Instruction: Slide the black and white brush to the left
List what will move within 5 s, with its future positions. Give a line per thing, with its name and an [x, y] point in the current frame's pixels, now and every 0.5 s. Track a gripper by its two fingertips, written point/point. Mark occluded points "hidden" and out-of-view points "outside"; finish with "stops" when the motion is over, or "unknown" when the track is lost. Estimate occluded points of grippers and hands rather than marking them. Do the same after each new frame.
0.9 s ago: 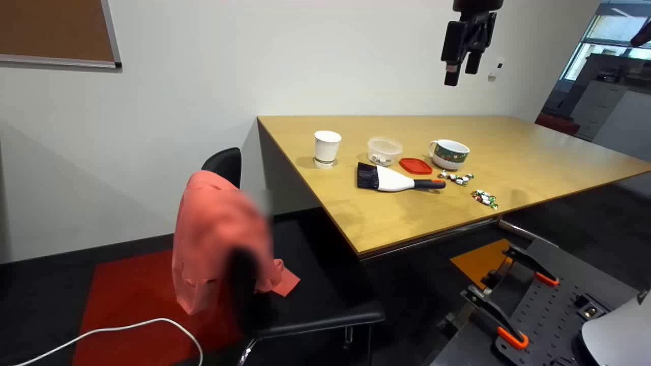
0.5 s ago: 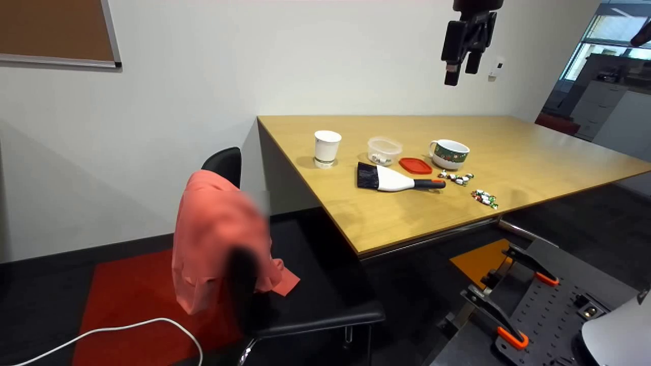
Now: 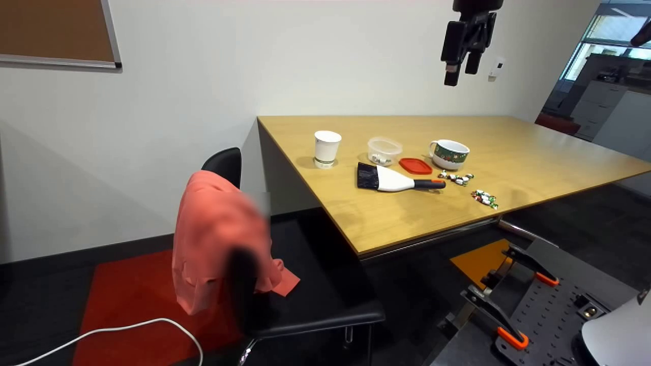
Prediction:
gripper: [468, 73]/[450, 84] [475, 76]/[453, 84] [487, 88]/[482, 97] [486, 91]/[487, 101] [474, 106]/[479, 118] [456, 143]/[468, 155] [455, 147]/[467, 159] [440, 160]/[450, 174] [433, 168]/[444, 181] [431, 173]/[441, 187] [427, 179]/[435, 191]

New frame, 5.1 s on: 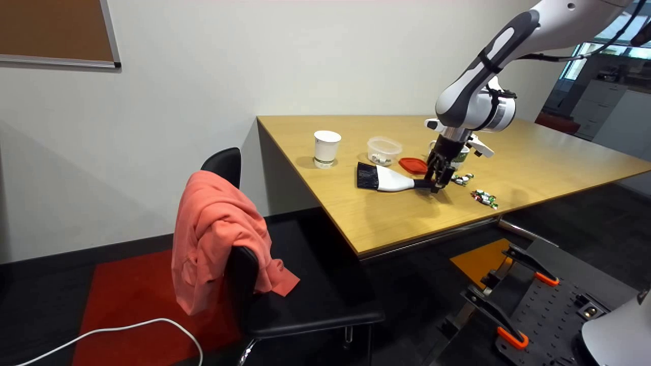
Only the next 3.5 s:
black and white brush: [393, 180] [392, 180] [385, 186] [374, 197] [369, 205] [370, 209] stops
gripper: [427, 180]/[434, 192] [425, 186]/[429, 192] [418, 186]/[423, 192] [405, 189]/[414, 195] [394, 190]/[405, 195] [390, 188]/[404, 193] [391, 180]/[420, 189] [407, 169]/[438, 178]

